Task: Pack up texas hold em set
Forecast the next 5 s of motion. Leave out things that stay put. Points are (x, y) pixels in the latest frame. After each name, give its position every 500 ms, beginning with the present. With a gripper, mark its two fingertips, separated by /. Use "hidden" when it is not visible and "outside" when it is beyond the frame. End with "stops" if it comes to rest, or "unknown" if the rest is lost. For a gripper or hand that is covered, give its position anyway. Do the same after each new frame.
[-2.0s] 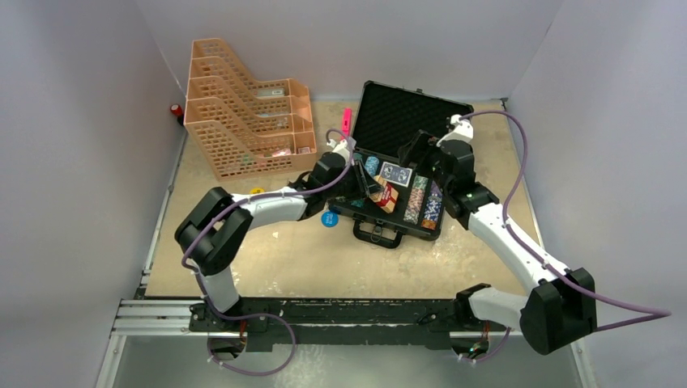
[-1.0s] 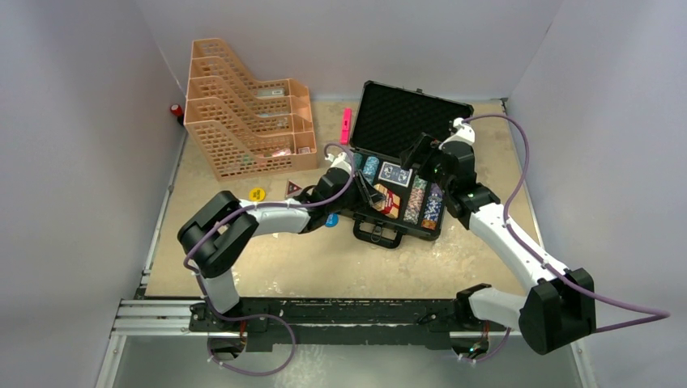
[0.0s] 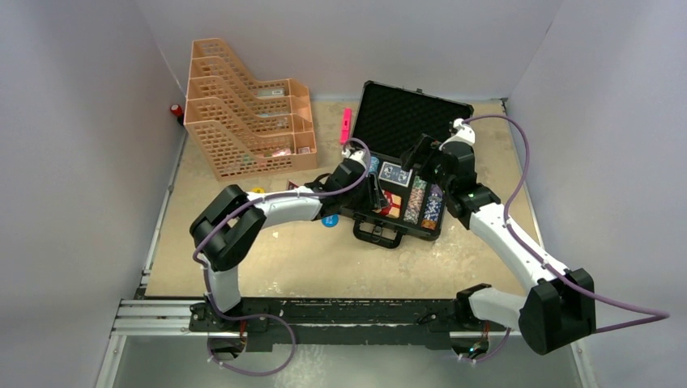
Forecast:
robot's left gripper: (376, 205)/(387, 203) (368, 200)/(382, 201) (368, 198)/(376, 198) (376, 197)/(383, 198) (373, 198)/(386, 199) (368, 196)/(381, 198) (374, 201)/(375, 201) (360, 184)/(370, 185) (244, 133)/(261, 126) (198, 154)/(218, 141) (202, 156)/(223, 143)
robot's right gripper: (403, 155)/(428, 165) (404, 155)/(429, 164) (404, 155)/(429, 164) (404, 155)/(429, 164) (405, 155)/(430, 164) (405, 158)/(430, 167) (405, 159)/(431, 168) (403, 161)/(428, 167) (340, 168)/(365, 162) (288, 191)/(312, 178) (282, 188)/(306, 180)

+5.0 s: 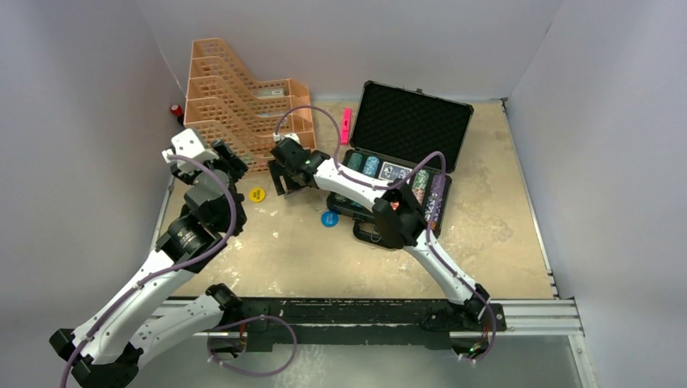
robot's left gripper: (202, 156)/(223, 143) (202, 156)/(224, 143) (204, 155)/(226, 143) (204, 155)/(226, 143) (203, 155)/(225, 143) (203, 155)/(225, 143) (202, 155)/(224, 143) (199, 157)/(221, 144) (207, 156)/(228, 144) (212, 155)/(234, 144) (247, 159)/(277, 152)
robot's right gripper: (283, 188)/(306, 180) (287, 192)/(305, 184) (277, 234)/(290, 221) (278, 237)/(300, 217) (278, 238)/(299, 223) (280, 236)/(296, 225) (288, 217)/(306, 207) (350, 171)/(370, 172) (384, 173)/(403, 178) (388, 171)/(409, 177) (384, 165)/(410, 172)

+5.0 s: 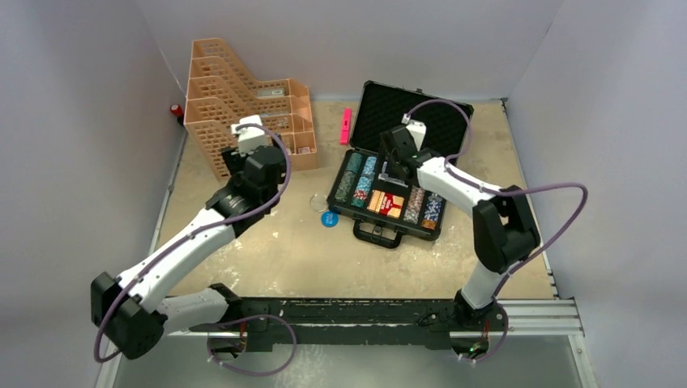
clear round button: (319, 203) (319, 203) (319, 203) (312, 221) (316, 237) (316, 237) (316, 237) hidden hidden hidden hidden
robot's left gripper: (242, 158)/(272, 150) (291, 187)/(313, 184) (305, 189)/(322, 187) (304, 208)/(315, 208) (310, 225)/(326, 226) (306, 234)/(327, 238) (308, 234)/(325, 238) (329, 202)/(346, 205) (378, 197)/(394, 202) (381, 198)/(397, 203) (378, 197)/(401, 203)
robot's right gripper: (384, 167)/(410, 173) (388, 163)/(414, 169) (386, 170)/(411, 175) (386, 170)/(411, 175) (386, 170)/(411, 175) (386, 170)/(411, 175) (386, 170)/(411, 175) (403, 161)/(428, 171) (435, 168)/(457, 185) stops

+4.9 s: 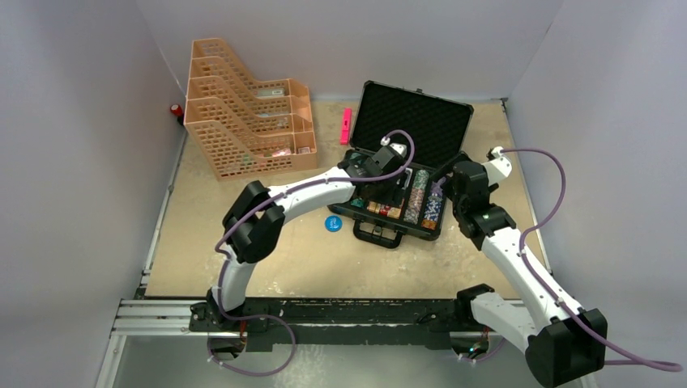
robot's left gripper: (379, 197)/(399, 203) (356, 180)/(384, 187) (259, 191)/(284, 182) (250, 198)/(271, 186) (249, 198)/(266, 187) (254, 198)/(267, 190) (308, 164)/(324, 161) (376, 161)/(390, 164) (389, 168)/(403, 171) (386, 165)/(405, 170) (364, 155)/(389, 161)

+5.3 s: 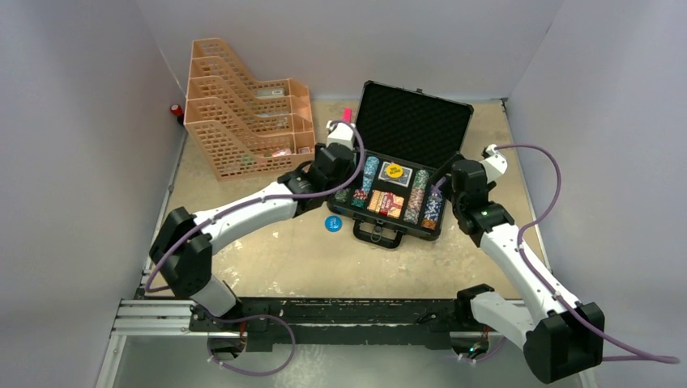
blue round button: (333, 223) (333, 223) hidden hidden (327, 223) hidden hidden hidden (388, 203) stops
robot's left gripper: (336, 167)/(360, 172) (320, 214)/(340, 220) (322, 223)/(340, 229) (327, 217)/(341, 222) (334, 212)/(347, 218) (375, 188)/(388, 194) (383, 196)/(397, 202) (381, 196)/(396, 203) (375, 186)/(396, 195) (320, 155)/(346, 161) (304, 158)/(330, 163)
robot's right gripper: (438, 171)/(459, 188) (435, 171)/(456, 187) (435, 171)/(456, 187) (435, 171)/(456, 187) (435, 171)/(456, 187) (437, 170)/(458, 186) (437, 170)/(458, 186) (437, 170)/(458, 186) (437, 170)/(459, 186) (444, 125)/(470, 138) (455, 122)/(477, 130)

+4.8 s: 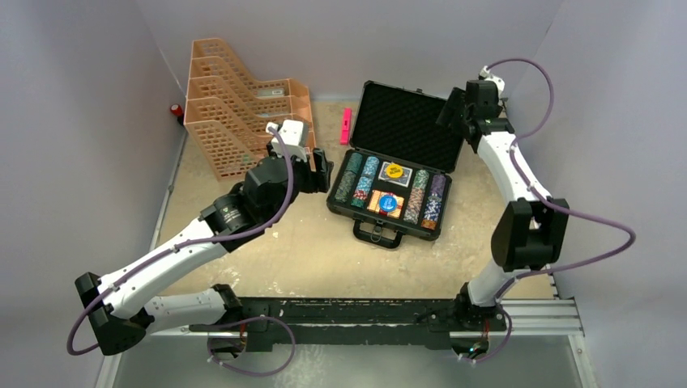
black poker case: (399, 163) (399, 163) (399, 163) (397, 172) (393, 184) (391, 193) stops
robot's left gripper: (305, 157)/(331, 162) (307, 160)/(333, 165) (311, 161)/(336, 167) (313, 163)/(338, 169) (321, 160)/(347, 167) (334, 162)/(359, 168) (347, 176)/(367, 178) (325, 186)/(343, 185) stops
robot's right gripper: (446, 119)/(473, 130) (462, 122)/(479, 126) (466, 126)/(467, 126) (468, 138)/(469, 138) (448, 182)/(452, 184) (429, 200)/(445, 205) (419, 195)/(433, 199) (373, 224)/(391, 224) (354, 254)/(374, 253) (355, 246)/(376, 247) (357, 237)/(377, 239)

